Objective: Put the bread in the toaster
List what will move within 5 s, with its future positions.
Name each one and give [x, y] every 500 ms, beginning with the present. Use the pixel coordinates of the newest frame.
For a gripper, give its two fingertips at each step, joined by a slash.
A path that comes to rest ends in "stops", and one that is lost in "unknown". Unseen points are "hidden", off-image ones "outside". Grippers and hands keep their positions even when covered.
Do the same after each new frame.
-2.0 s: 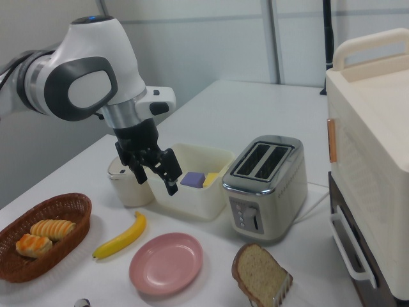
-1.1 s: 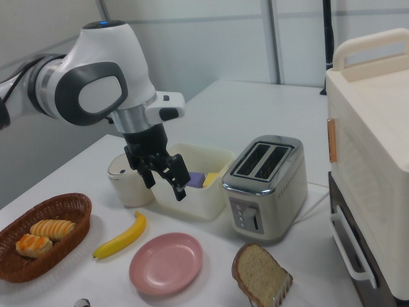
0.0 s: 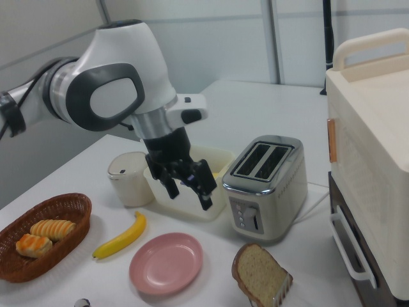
slice of bread: [261, 276] [261, 276] [261, 276] [261, 276] [263, 272] [267, 259] [257, 225] [242, 186] [243, 150] [244, 135] [246, 143]
gripper: [208, 207]/[177, 196] [239, 229]/[208, 223] [245, 248]/[216, 246] [251, 260]/[228, 260] [243, 260]/[239, 260] [257, 247]/[254, 247] [240, 216]/[238, 216] [220, 168]/[218, 168] [222, 130]/[219, 129] [229, 131]/[227, 131] [231, 140]/[229, 139]

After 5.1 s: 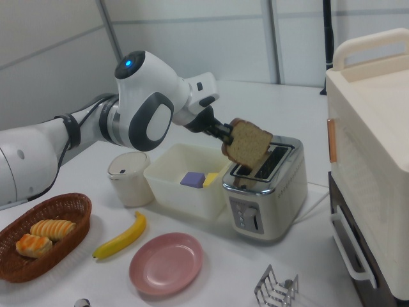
slice of bread: [247, 144] [236, 153] [235, 153] [234, 154] [233, 154] [233, 154] [235, 152] [238, 149] [241, 147] [244, 147] [247, 151]
gripper: [231, 141]/[229, 141] [222, 158]/[211, 155] [228, 157]/[202, 145] [231, 155]/[204, 146] [224, 149]/[198, 151] [229, 160]/[208, 164] [225, 158]/[221, 159] [235, 157]/[231, 157] [226, 153]/[223, 152] [230, 156]/[227, 155] [237, 160]/[234, 158]

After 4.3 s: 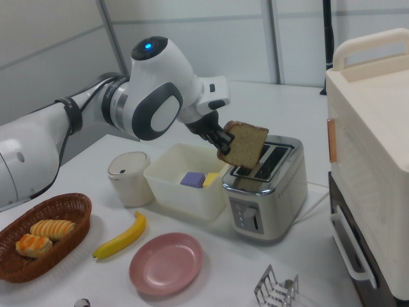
slice of bread: [243, 145] [246, 149] [248, 152] [251, 156] [249, 156] [247, 157] [242, 158] [237, 160] [249, 162] [253, 162] [253, 162]
gripper: [228, 152]/[225, 150] [232, 161]/[229, 159] [242, 163]/[238, 161] [254, 166]/[231, 154] [261, 152]/[236, 151] [251, 155]/[238, 155] [238, 155]/[234, 155] [231, 162]/[227, 161] [240, 175]/[224, 168] [245, 161]/[223, 151] [229, 152]/[209, 139]

